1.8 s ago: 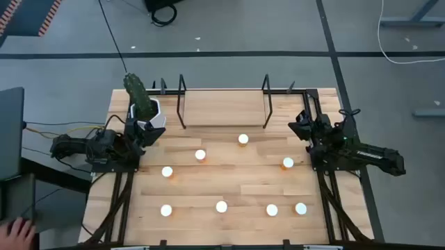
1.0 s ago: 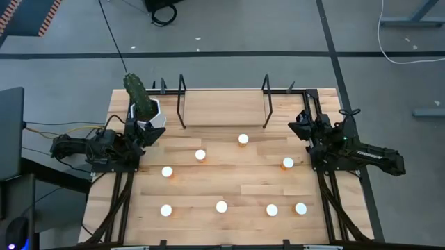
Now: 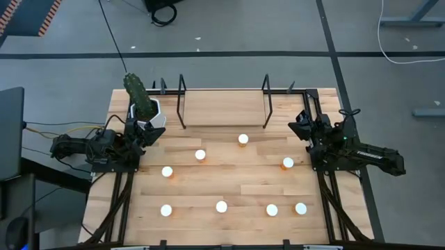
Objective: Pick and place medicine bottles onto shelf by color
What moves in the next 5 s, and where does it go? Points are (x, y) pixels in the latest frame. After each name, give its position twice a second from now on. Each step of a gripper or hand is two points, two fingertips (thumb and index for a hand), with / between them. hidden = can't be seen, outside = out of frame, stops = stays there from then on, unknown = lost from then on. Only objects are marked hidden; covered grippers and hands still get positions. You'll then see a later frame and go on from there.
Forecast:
robot's left gripper: (166, 129)/(166, 130) (166, 129)/(166, 130) (148, 111)/(148, 112) (180, 112)/(180, 113) (214, 113)/(214, 114) (214, 132)/(215, 135) (195, 142)/(205, 153) (196, 150)/(208, 160) (198, 152)/(209, 160) (200, 154)/(206, 160) (204, 135)/(210, 141)
robot's right gripper: (288, 123)/(288, 123) (288, 123)/(288, 123) (288, 123)/(288, 123) (279, 101)/(279, 101) (246, 98)/(246, 98) (245, 104)/(246, 104) (248, 112)/(252, 108) (253, 111)/(258, 104) (255, 113)/(260, 105) stops

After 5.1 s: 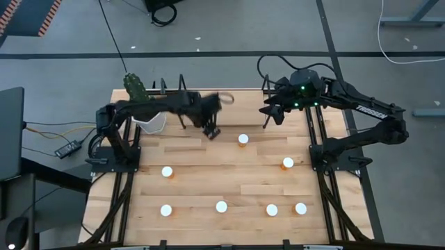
hand on the left: outside outside (179, 242)/(175, 226) (178, 236)/(175, 220) (179, 232)/(176, 217) (178, 232)/(175, 217) (179, 234)/(176, 218) (179, 236)/(177, 220) outside outside outside
robot's left gripper: (206, 124)/(212, 130) (195, 93)/(200, 100) (198, 88)/(200, 96) (197, 88)/(199, 96) (197, 88)/(198, 96) (197, 88)/(199, 96) (195, 88)/(198, 97) (197, 84)/(201, 94) (205, 88)/(211, 99) (203, 107)/(207, 120) (178, 120)/(183, 132)
robot's right gripper: (259, 111)/(264, 103) (266, 102)/(272, 94) (267, 97)/(274, 90) (267, 97)/(274, 90) (267, 97)/(274, 90) (267, 97)/(274, 90) (267, 98)/(273, 90) (267, 98)/(273, 90) (262, 120)/(266, 110) (249, 138)/(252, 126) (241, 144)/(247, 132)

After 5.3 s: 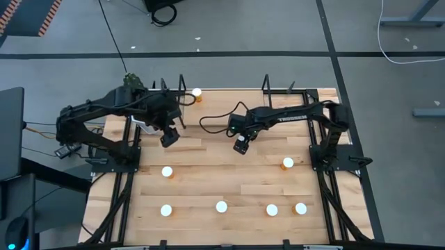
orange pill bottle with white cap: (243, 140) (242, 140) (240, 141) (240, 142) (239, 142) (239, 142) (239, 142) (239, 142) (238, 141) (230, 134) (210, 120)
robot's left gripper: (175, 124)/(180, 136) (177, 126)/(181, 139) (177, 124)/(183, 136) (177, 124)/(183, 136) (176, 123)/(184, 133) (176, 124)/(185, 134) (176, 126)/(185, 136) (176, 126)/(185, 136) (176, 126)/(184, 136) (171, 128)/(180, 137) (163, 115)/(172, 126)
robot's right gripper: (240, 146)/(247, 135) (241, 143)/(246, 137) (236, 131)/(237, 129) (237, 142)/(242, 131) (239, 148)/(242, 134) (240, 148)/(243, 135) (236, 146)/(240, 134) (239, 149)/(243, 138) (238, 148)/(241, 138) (226, 139)/(229, 131) (211, 119)/(215, 111)

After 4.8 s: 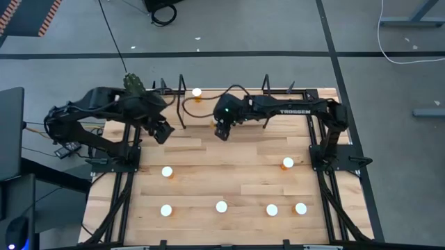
orange pill bottle with white cap: (216, 124) (202, 114) (197, 112) (197, 112) (196, 112) (196, 112) (196, 112) (195, 113) stops
robot's left gripper: (166, 120)/(175, 130) (158, 114)/(166, 124) (157, 113)/(164, 123) (154, 114)/(162, 124) stops
robot's right gripper: (215, 125)/(219, 117) (199, 115)/(204, 108) (197, 114)/(202, 107) (195, 114)/(200, 107) (194, 115)/(199, 108) (194, 116)/(200, 109) (194, 117)/(200, 109) (203, 114)/(209, 105) (205, 117)/(211, 110) (199, 113)/(206, 107) (206, 101)/(213, 95)

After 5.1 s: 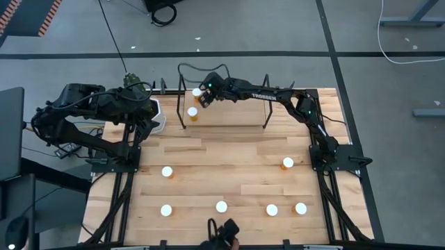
orange pill bottle with white cap: (168, 172) (168, 172) (168, 172) (168, 172) (168, 172) (168, 172) (168, 172) (168, 172) hidden hidden (192, 154)
robot's left gripper: (152, 114)/(160, 124) (152, 115)/(160, 125) (152, 115)/(160, 124) (152, 115)/(160, 125) (152, 120)/(160, 130) (158, 147)/(160, 160) (164, 163)/(167, 180) (164, 164)/(168, 180) (169, 167)/(172, 180) (176, 165)/(178, 173) (189, 147)/(191, 155)
robot's right gripper: (205, 94)/(213, 90) (203, 92)/(210, 88) (202, 92)/(209, 89) (199, 92)/(207, 88) (203, 92)/(210, 87) (232, 91)/(238, 84) (260, 88)/(267, 79) (265, 89)/(272, 79) (265, 89)/(272, 79) (265, 89)/(272, 79) (270, 88)/(277, 78)

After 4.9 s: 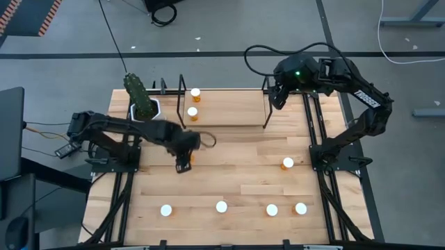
orange pill bottle with white cap: (189, 158) (204, 142) (211, 138) (207, 139) (209, 139) (212, 137) (238, 113) (247, 103) stops
robot's left gripper: (186, 152)/(188, 160) (199, 134)/(201, 139) (209, 132)/(214, 142) (204, 134)/(211, 146) (209, 136)/(213, 144) (214, 136)/(217, 143) (239, 111)/(242, 119) (242, 102)/(244, 112) stops
robot's right gripper: (268, 88)/(275, 79) (281, 83)/(289, 73) (283, 83)/(292, 75) (279, 84)/(288, 76) (279, 84)/(288, 76) (280, 84)/(288, 76) (271, 97)/(275, 87) (250, 108)/(254, 95) (246, 109)/(249, 98) stops

